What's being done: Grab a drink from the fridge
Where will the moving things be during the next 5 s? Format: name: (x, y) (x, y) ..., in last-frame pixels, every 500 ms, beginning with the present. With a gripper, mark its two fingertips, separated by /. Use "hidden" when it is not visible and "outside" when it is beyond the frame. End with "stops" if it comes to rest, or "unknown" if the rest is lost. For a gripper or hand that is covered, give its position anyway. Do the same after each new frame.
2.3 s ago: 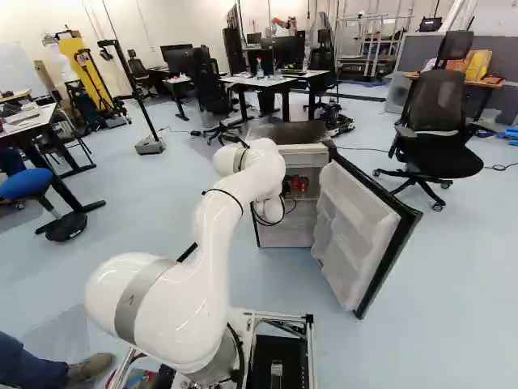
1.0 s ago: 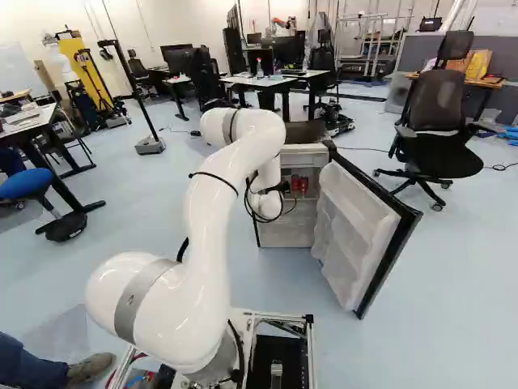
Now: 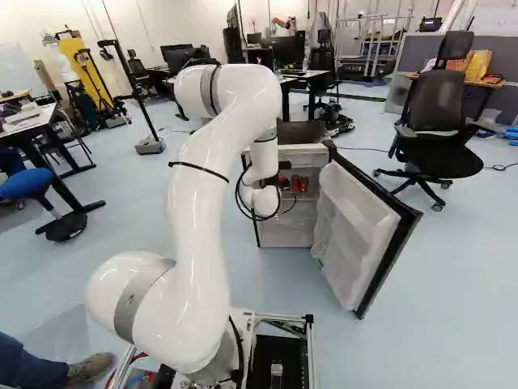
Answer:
red soda can: (282, 183) (281, 183) (280, 183) (279, 184) (278, 181) (277, 175) (277, 173) (276, 169) (276, 161) (276, 153) (278, 146)
robot gripper: (276, 184)/(288, 184) (275, 184)/(288, 184) (274, 183)/(287, 183) (273, 184)/(286, 184) (271, 181)/(286, 181) (271, 175)/(285, 175) (270, 173)/(285, 173) (270, 169)/(285, 169) (270, 161)/(285, 161) (270, 153)/(285, 153) (271, 146)/(286, 145)

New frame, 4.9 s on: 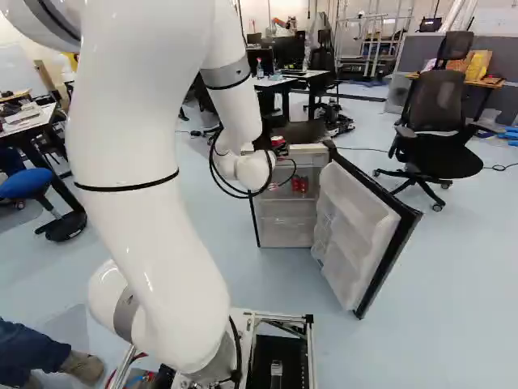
red soda can: (278, 148) (280, 141) (282, 135) (286, 133) (290, 133) (294, 133) stops
robot gripper: (271, 148)/(286, 147) (273, 140)/(288, 139) (275, 134)/(290, 133) (279, 132)/(293, 131) (283, 133)/(297, 132) (287, 132)/(302, 132) (285, 131)/(307, 131) (284, 131)/(312, 132) (285, 133)/(316, 134) (289, 137)/(322, 138) (294, 141)/(330, 144)

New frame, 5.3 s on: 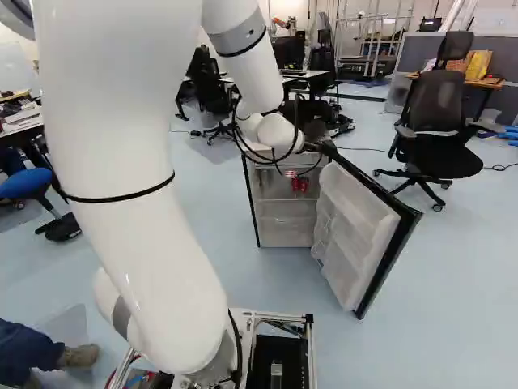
robot gripper: (299, 143)/(335, 148) (304, 148)/(344, 154) (311, 153)/(354, 159) (323, 151)/(366, 160) (337, 152)/(380, 162) (350, 150)/(393, 162) (364, 152)/(406, 166) (373, 155)/(413, 171) (378, 158)/(417, 177) (379, 161)/(419, 182) (377, 166)/(414, 187)

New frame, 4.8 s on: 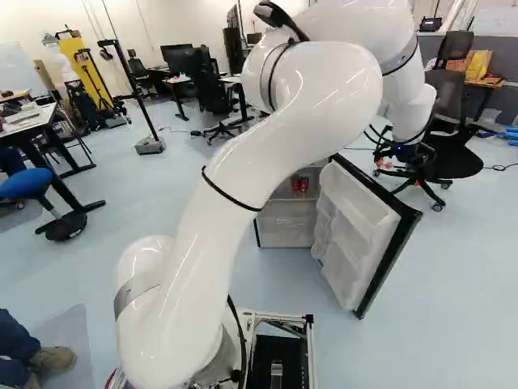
black mini fridge door: (362, 232) (362, 232) (362, 232) (362, 232) (360, 232) (357, 233) (352, 234) (342, 235) (329, 235) (316, 232) (308, 229)
robot gripper: (379, 164)/(417, 185) (374, 169)/(411, 190) (370, 175)/(405, 197) (368, 178)/(402, 201) (367, 180)/(401, 204) (365, 182)/(399, 208) (363, 184)/(395, 212) (356, 187)/(387, 215) (347, 191)/(378, 218) (337, 195)/(368, 221) (326, 198)/(357, 223)

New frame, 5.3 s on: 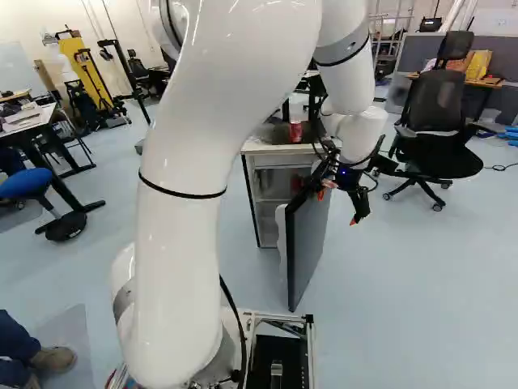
black mini fridge door: (304, 227) (301, 224) (298, 221) (295, 218) (292, 216) (291, 212) (290, 210) (289, 208) (289, 206) stops
robot gripper: (320, 199)/(350, 224) (310, 202)/(341, 225) (300, 202)/(332, 224) (292, 199)/(325, 218) (286, 192)/(320, 211) (280, 186)/(314, 203) (269, 186)/(303, 202) (261, 182)/(294, 195) (255, 177)/(288, 187) (250, 172)/(283, 181) (246, 169)/(278, 176)

